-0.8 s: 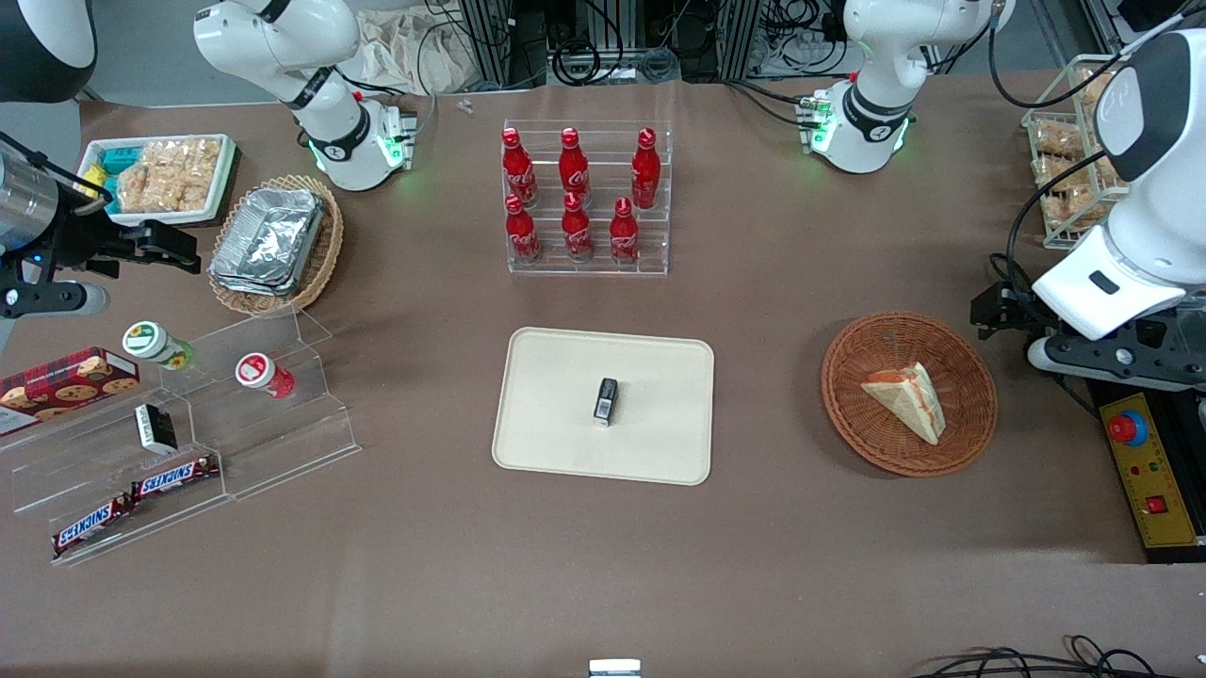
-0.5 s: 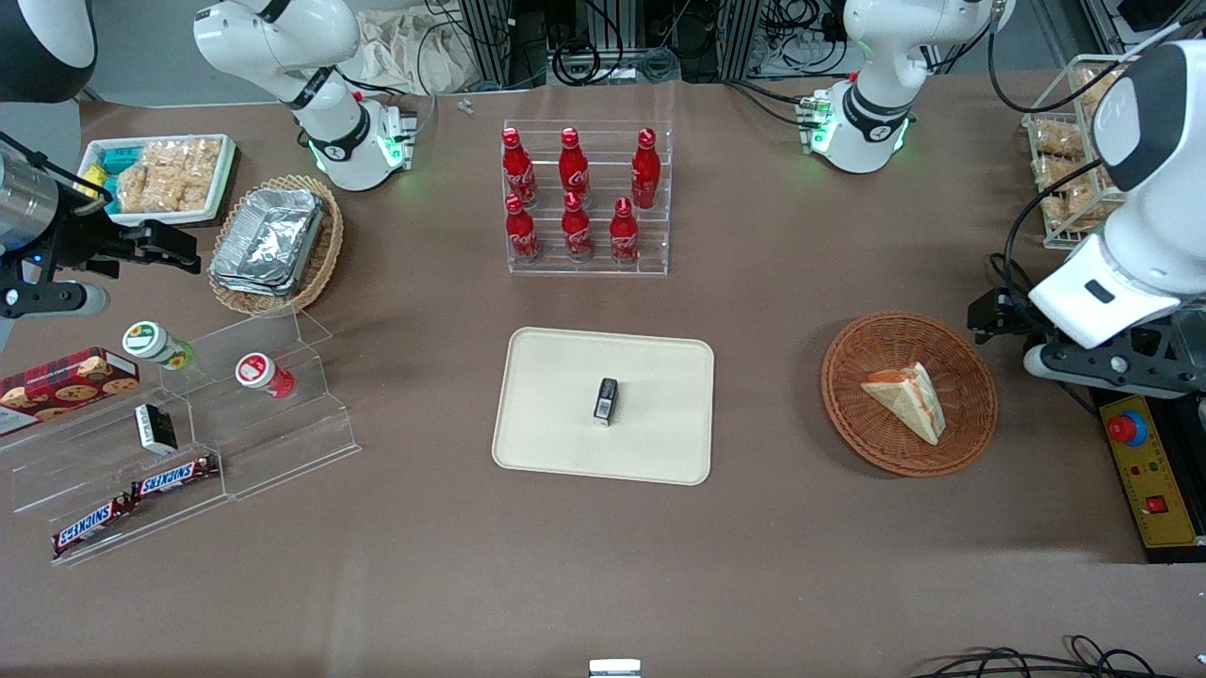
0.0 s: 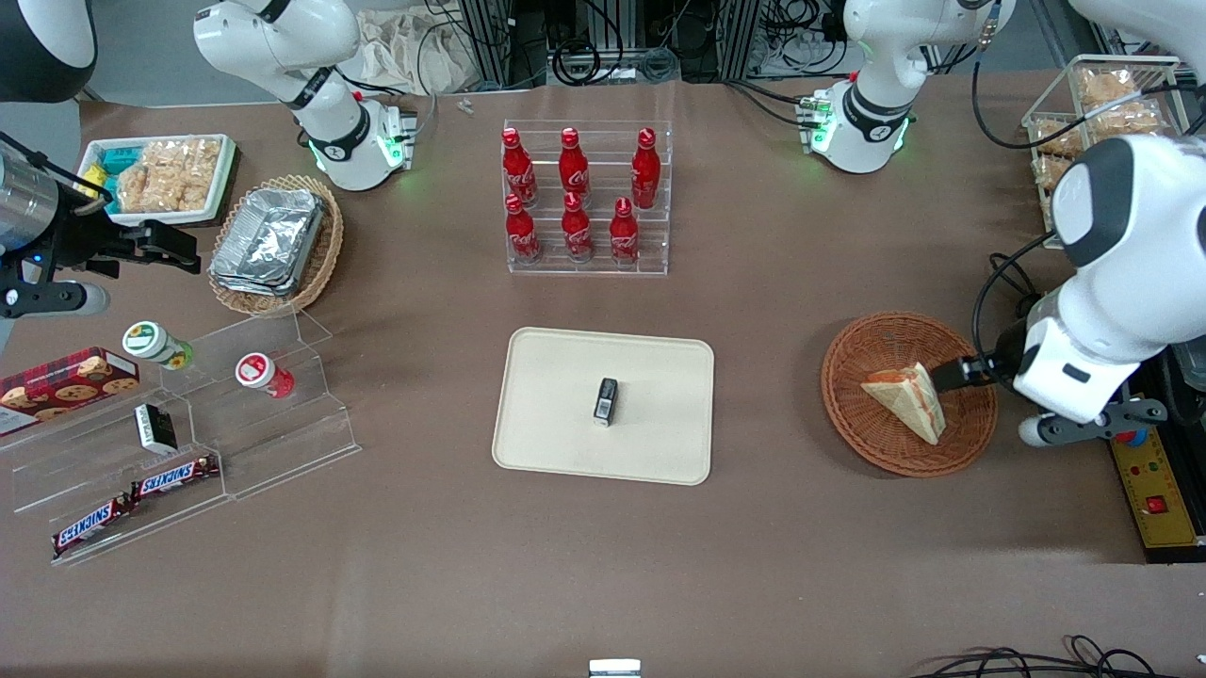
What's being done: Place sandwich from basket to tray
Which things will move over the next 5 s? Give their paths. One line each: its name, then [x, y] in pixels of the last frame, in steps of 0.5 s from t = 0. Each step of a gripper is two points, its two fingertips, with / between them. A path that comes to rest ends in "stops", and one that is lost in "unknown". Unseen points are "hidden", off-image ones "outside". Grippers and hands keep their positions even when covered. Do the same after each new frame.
triangular sandwich: [908, 399] [908, 399] [908, 399] [908, 399] [908, 399] [908, 399] [908, 399] [908, 399] [837, 393] [766, 388] [708, 395]
gripper: [942, 400]/[1007, 385] [934, 424]/[977, 388] [922, 418]/[958, 379] [922, 419]/[955, 378] [924, 424]/[952, 382] [923, 423]/[948, 382] [898, 409]/[918, 380] [903, 393]/[916, 380] [889, 360]/[899, 352] [743, 356]/[755, 353] [699, 375]/[711, 374]

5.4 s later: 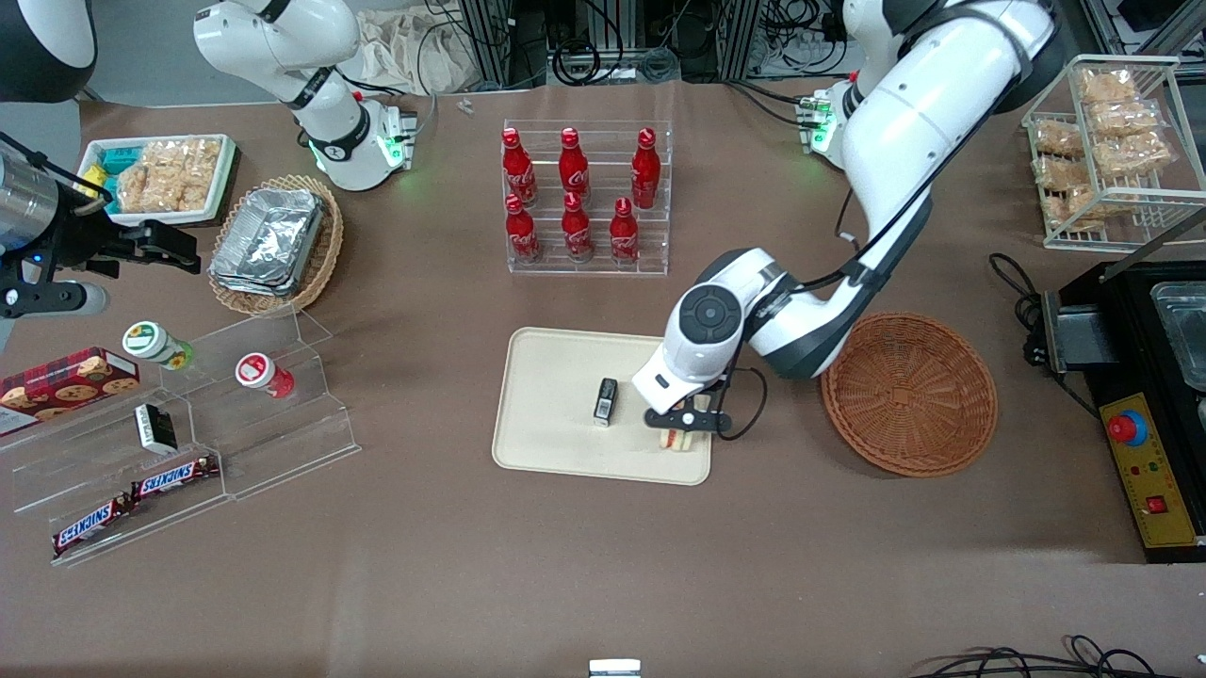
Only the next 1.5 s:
gripper: [675, 394]/[687, 395] [664, 405]/[686, 408] [664, 426]/[718, 429] [757, 402]/[823, 399]

